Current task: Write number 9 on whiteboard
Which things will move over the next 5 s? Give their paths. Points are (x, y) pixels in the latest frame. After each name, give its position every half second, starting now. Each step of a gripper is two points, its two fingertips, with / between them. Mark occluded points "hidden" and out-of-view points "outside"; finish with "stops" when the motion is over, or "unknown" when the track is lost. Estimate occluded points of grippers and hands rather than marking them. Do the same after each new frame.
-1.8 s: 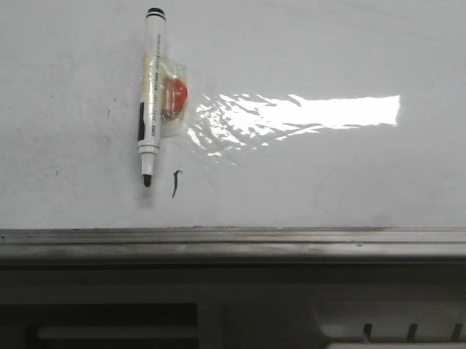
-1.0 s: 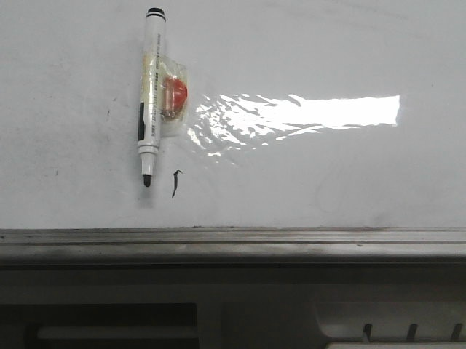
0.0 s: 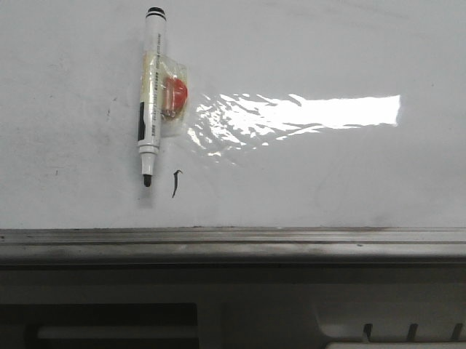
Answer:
white marker with red magnet: (156, 95) (156, 95) (156, 95) (151, 95) (200, 72) (234, 51) (254, 30) (266, 31) hidden hidden (304, 0)
left black gripper: outside outside (158, 121)/(100, 148) (162, 150)/(138, 160) (191, 159)/(166, 152) (218, 161)/(191, 147) (244, 156)/(214, 143) (198, 56)/(173, 68) outside outside outside
right black gripper: outside outside outside outside (465, 11)/(461, 18) (405, 8)/(387, 13) (292, 1)/(250, 2) (249, 0)/(210, 17) outside outside outside

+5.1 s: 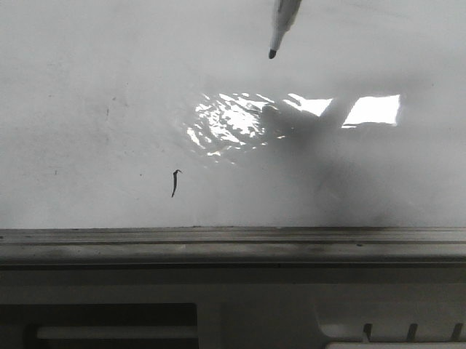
white marker with red magnet: (304, 0) (292, 0) (294, 0) (300, 0) (307, 79) (273, 23) (238, 22) (198, 45) (201, 51) (179, 127) (151, 195)
left black gripper: outside outside outside outside outside outside outside (217, 156)/(182, 109) (220, 128)/(188, 100) (197, 202)/(163, 159) (165, 292)/(133, 241)
right black gripper: outside (309, 0)/(280, 0) outside outside (297, 132)/(258, 111) outside outside (98, 25)/(146, 15) (107, 28)/(152, 18) (74, 84)/(135, 91) outside

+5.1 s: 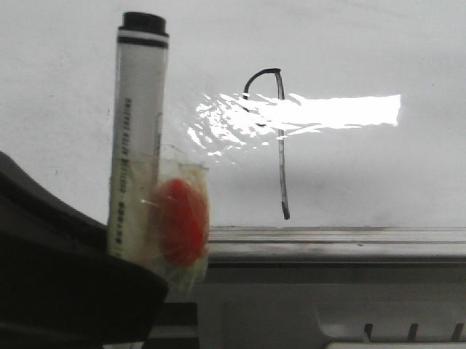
white marker with red magnet: (146, 207) (90, 113) (146, 79) (157, 74) (158, 88) (157, 91) (157, 91) (160, 91) (159, 91) (158, 91) (152, 92)
left black gripper: (159, 309)/(127, 258) (112, 154)/(84, 149) (160, 111)/(135, 113) (173, 106)/(147, 109) (197, 88)/(128, 100) outside outside outside outside outside outside

